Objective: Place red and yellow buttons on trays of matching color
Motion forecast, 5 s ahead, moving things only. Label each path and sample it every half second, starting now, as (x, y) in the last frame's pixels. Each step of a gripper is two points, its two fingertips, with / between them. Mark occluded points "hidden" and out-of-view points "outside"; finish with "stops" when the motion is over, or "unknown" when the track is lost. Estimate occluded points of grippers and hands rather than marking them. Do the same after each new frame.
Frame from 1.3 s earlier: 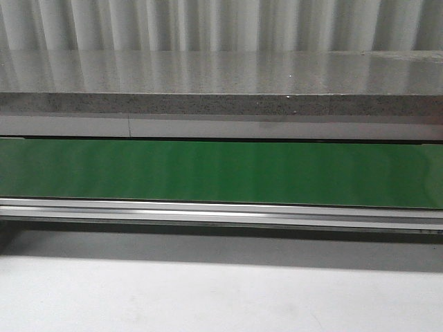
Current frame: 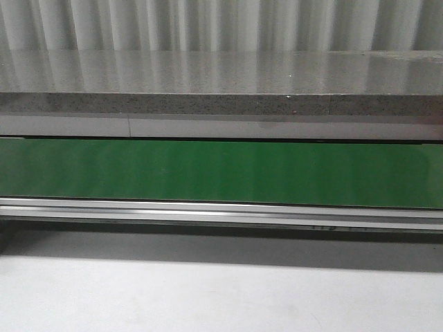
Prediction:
red mushroom button with yellow tab: hidden hidden hidden hidden hidden hidden hidden hidden (0, 147) (16, 144) (42, 142)

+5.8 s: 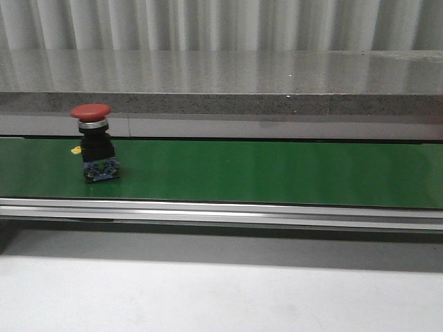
red mushroom button with yellow tab: (96, 142) (130, 143) (165, 144) (200, 145) (237, 145) (274, 146) (311, 146) (347, 147) (389, 148) (428, 149) (442, 149)
yellow mushroom button: hidden hidden hidden hidden hidden hidden hidden (10, 147) (43, 147) (79, 148) (114, 149)
robot's right gripper: outside outside outside outside outside outside outside outside outside outside (432, 120)/outside

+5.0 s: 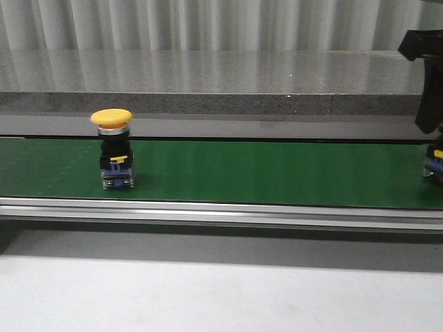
yellow mushroom button: (114, 149) (151, 150) (188, 151) (225, 151) (263, 152) (301, 153) (339, 153) (374, 154) hidden hidden hidden
robot's right gripper: (432, 120)/outside outside outside outside outside outside (417, 109)/outside (365, 139)/(403, 140) (417, 102)/outside outside outside

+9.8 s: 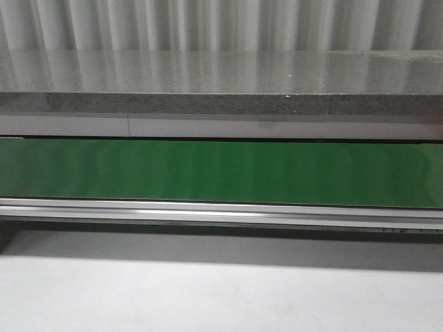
red mushroom button: hidden hidden hidden (0, 148) (16, 145) (48, 145) (83, 146) (122, 147) (155, 147) (191, 148) (229, 149)

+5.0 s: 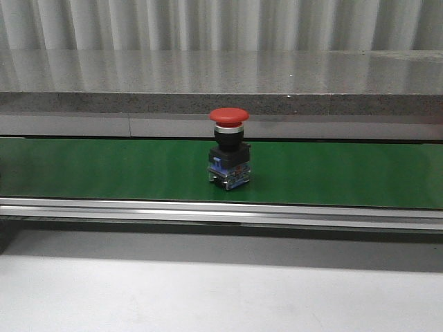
red mushroom button: (229, 149) (266, 150) (302, 151) (339, 151) (355, 142) hidden hidden hidden hidden hidden hidden
yellow mushroom button: hidden hidden hidden (61, 141) (93, 142) (125, 142) (161, 142) (197, 143) (232, 144) (267, 145) (305, 145)
robot's right gripper: outside outside outside (349, 104)/(400, 106) (350, 138)/(375, 136) outside outside outside outside outside (397, 58)/outside

